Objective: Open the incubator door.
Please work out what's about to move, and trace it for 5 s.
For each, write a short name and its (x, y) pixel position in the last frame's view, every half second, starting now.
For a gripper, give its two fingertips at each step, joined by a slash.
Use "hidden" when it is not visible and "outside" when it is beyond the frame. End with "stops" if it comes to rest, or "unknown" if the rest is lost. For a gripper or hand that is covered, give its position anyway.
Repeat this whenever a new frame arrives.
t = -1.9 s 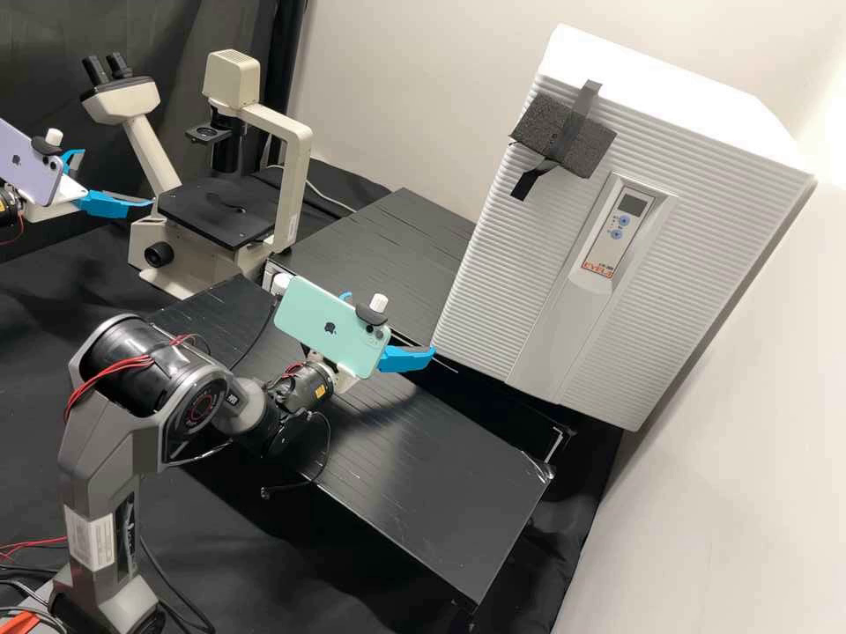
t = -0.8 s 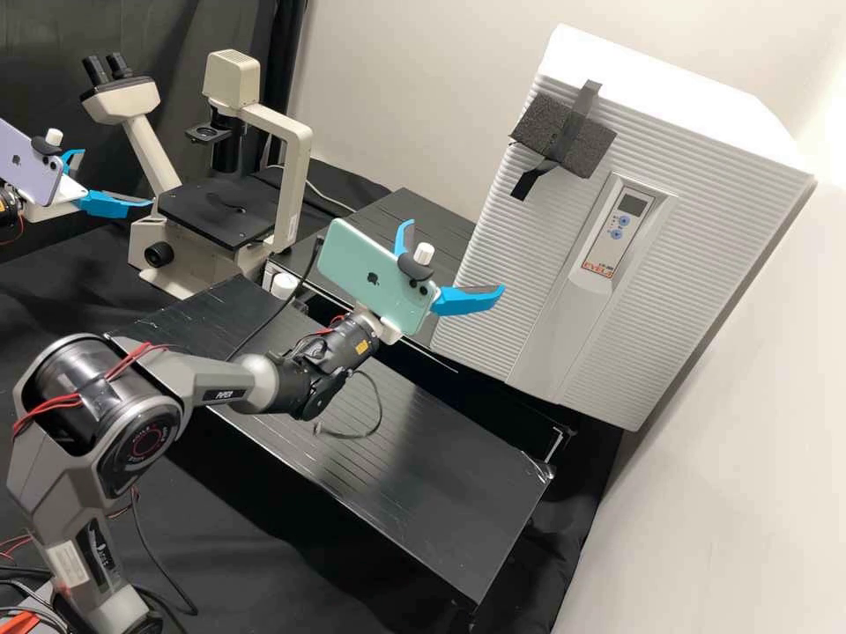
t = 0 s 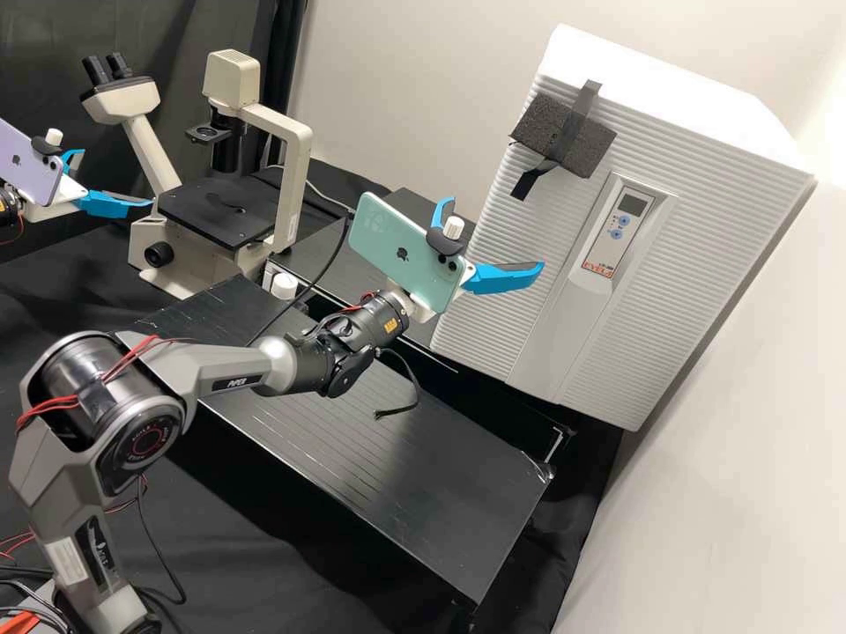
robot's right gripper: (521, 252)/(470, 214) (524, 253)/(474, 215) (525, 251)/(475, 213) (525, 251)/(475, 214) (524, 252)/(473, 217) (525, 260)/(472, 225) (556, 294)/(467, 215) (519, 250)/(425, 189) (526, 262)/(438, 199) (514, 245)/(464, 210) (513, 250)/(464, 216)

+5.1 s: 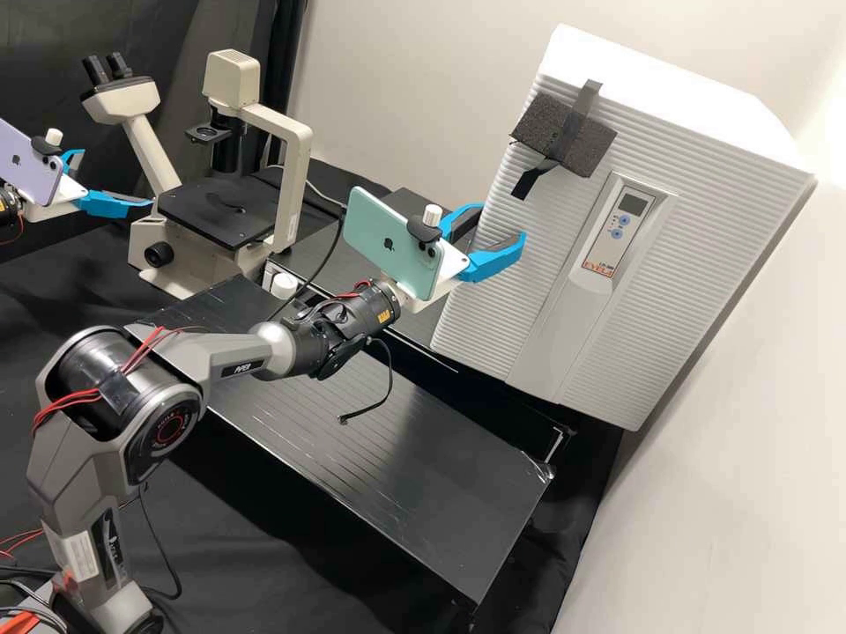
robot's right gripper: (513, 250)/(464, 216) (514, 251)/(464, 218) (518, 253)/(468, 221) (516, 259)/(464, 226) (516, 256)/(422, 198) (525, 252)/(434, 195) (513, 266)/(422, 218) (508, 251)/(457, 222) (512, 259)/(462, 230) (519, 255)/(469, 225) (521, 256)/(470, 225)

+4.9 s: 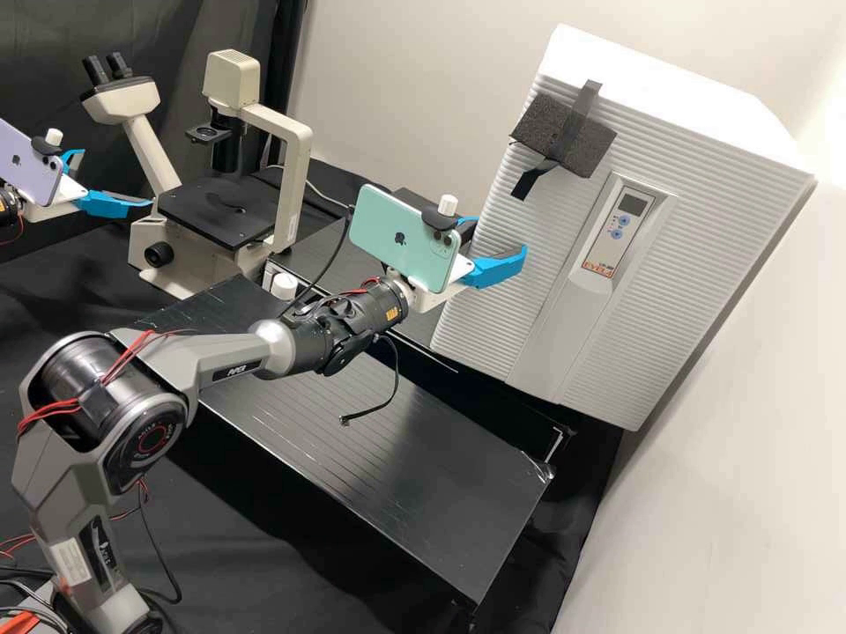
white ribbed incubator door: (611, 255) (611, 255) (611, 255) (611, 255) (611, 257) (612, 262) (613, 271) (621, 284) (640, 313) (636, 308) (632, 304)
robot's right gripper: (520, 256)/(470, 225) (523, 258)/(473, 228) (526, 260)/(475, 230) (528, 260)/(476, 231) (527, 269)/(475, 239) (517, 290)/(465, 253) (527, 337)/(443, 255) (536, 380)/(467, 278) (529, 376)/(482, 260) (477, 268)/(412, 199) (421, 244)/(317, 174)

